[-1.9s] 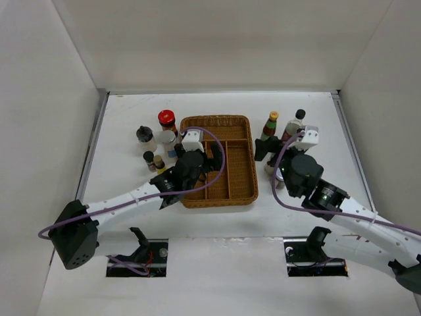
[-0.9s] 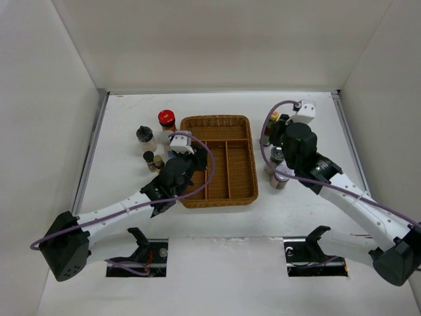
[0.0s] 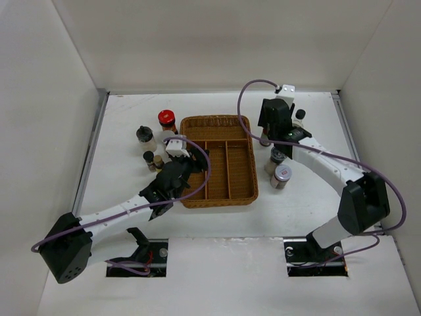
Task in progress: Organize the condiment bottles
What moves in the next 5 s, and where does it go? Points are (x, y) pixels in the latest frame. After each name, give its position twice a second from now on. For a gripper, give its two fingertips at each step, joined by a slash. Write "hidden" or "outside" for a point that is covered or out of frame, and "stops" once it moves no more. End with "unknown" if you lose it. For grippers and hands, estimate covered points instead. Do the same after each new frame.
yellow-capped green-label sauce bottle: (269, 129) (269, 129) (271, 126) (252, 117) (238, 119) (234, 121) stops
robot's left gripper: (194, 149)/(207, 150) (193, 147)/(207, 148) (192, 149)/(207, 149) (190, 148)/(205, 148) (189, 148)/(204, 148) (190, 148)/(205, 148) (189, 148)/(205, 148) (192, 148)/(200, 148) (177, 122)/(197, 118) (156, 136)/(177, 131) (159, 137)/(175, 134)
robot's right gripper: (266, 115)/(280, 117) (270, 113)/(280, 115) (271, 113)/(280, 114) (251, 96)/(261, 96) (236, 105)/(244, 104) (234, 107)/(243, 107) (228, 103)/(245, 102) (239, 108)/(241, 108) (247, 138)/(259, 139) (242, 146)/(255, 146) (241, 146)/(255, 146)

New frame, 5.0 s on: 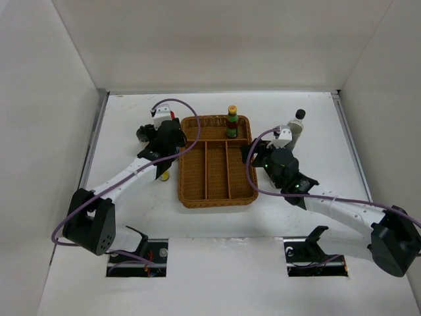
silver-lidded blue-label jar: hidden hidden (188, 120) (199, 120) (215, 122) stops
small yellow-label bottle: (161, 169) (161, 169) (161, 169) (161, 169) (161, 169) (161, 169) hidden hidden (161, 169) (167, 165) (195, 115)
robot's left gripper: (159, 137)/(175, 134) (161, 138)/(175, 135) (160, 126)/(176, 123) (192, 106)/(207, 105) (205, 112)/(219, 112) (205, 111)/(225, 111) (170, 124)/(187, 121) (150, 157)/(164, 153) (153, 161)/(164, 158) (159, 156)/(167, 155) (185, 106)/(193, 105)

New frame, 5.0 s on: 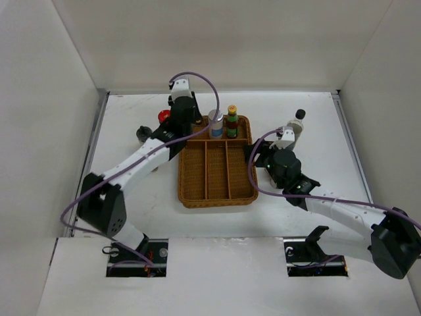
small yellow-label bottle: (196, 113) (197, 118) (199, 123) stops
red-lidded jar: (168, 124) (168, 124) (168, 124) hidden hidden hidden hidden hidden (191, 145) hidden hidden
robot's left gripper: (186, 106)/(193, 105) (192, 117)/(199, 117) (190, 116)/(204, 114) (177, 114)/(196, 111) (156, 124)/(175, 118) (159, 117)/(177, 112) (161, 121)/(176, 117) (158, 125)/(175, 121) (176, 132)/(194, 131) (185, 143)/(201, 143) (176, 137)/(199, 135)

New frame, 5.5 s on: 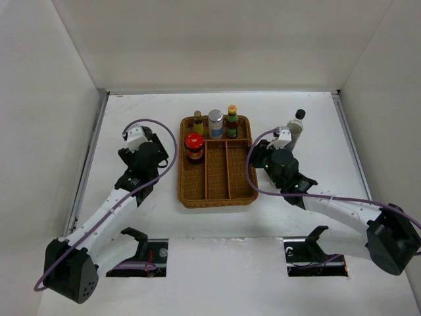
clear-topped salt grinder: hidden hidden hidden hidden hidden hidden (275, 161) (275, 161) (275, 161) (240, 143) (218, 147)
robot's left gripper: (137, 155)/(157, 146) (140, 159)/(153, 153) (150, 157)/(160, 153) (185, 158)/(196, 158) (188, 161)/(201, 161) (183, 157)/(203, 157) (176, 151)/(197, 149) (168, 155)/(189, 152) (166, 154)/(186, 150) (162, 156)/(181, 150) (158, 157)/(177, 151)
robot's right gripper: (246, 147)/(250, 147) (241, 148)/(253, 148) (241, 148)/(253, 148) (241, 148)/(253, 148) (240, 148)/(254, 148) (247, 146)/(252, 146) (264, 145)/(282, 148) (270, 150)/(292, 154) (271, 149)/(287, 152) (237, 128)/(255, 127) (210, 138)/(225, 135)

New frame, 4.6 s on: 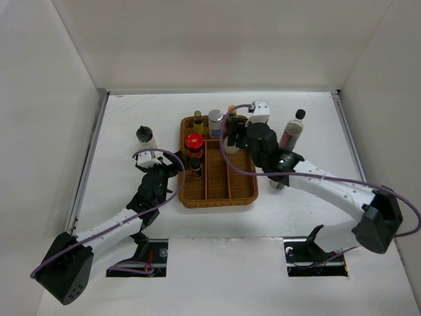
clear-topped salt grinder: (233, 140) (215, 148) stops
white-lidded jar: (280, 177) (280, 177) (280, 177) (280, 177) (280, 177) hidden (237, 148) stops
robot's left gripper: (161, 156)/(180, 151) (158, 157)/(177, 151) (158, 157)/(176, 150) (158, 157)/(176, 150) (158, 157)/(176, 150) (158, 157)/(176, 150) (157, 157)/(175, 150) (156, 158)/(174, 150) (148, 159)/(167, 149) (132, 138)/(152, 127) (134, 137)/(154, 129)
robot's right gripper: (230, 128)/(246, 127) (209, 139)/(224, 136) (207, 134)/(226, 131) (274, 153)/(291, 158) (273, 171)/(291, 175) (275, 162)/(291, 165) (235, 139)/(251, 138) (231, 144)/(246, 143) (240, 133)/(256, 134) (248, 156)/(262, 157) (242, 156)/(258, 155)

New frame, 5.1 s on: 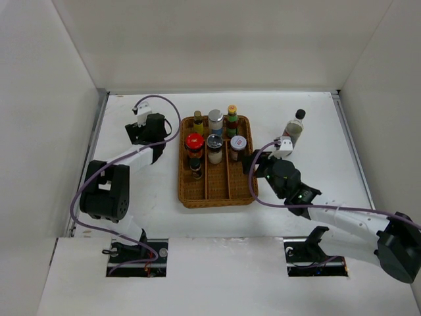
black-topped white shaker: hidden hidden (182, 130) hidden hidden hidden (217, 174) stops
robot's left gripper: (135, 138)/(154, 131) (138, 142)/(153, 136) (167, 129)/(186, 127) (209, 157)/(226, 161) (209, 167)/(225, 171) (206, 160)/(231, 165) (179, 145)/(190, 144) (152, 157)/(163, 152) stops
robot's right gripper: (241, 156)/(257, 156) (240, 158)/(256, 157) (244, 157)/(260, 157) (254, 152)/(268, 154) (254, 153)/(269, 155) (251, 150)/(267, 151) (278, 118)/(286, 121) (298, 111)/(316, 118) (292, 112)/(308, 117) (297, 112)/(305, 115) (297, 112)/(305, 114)

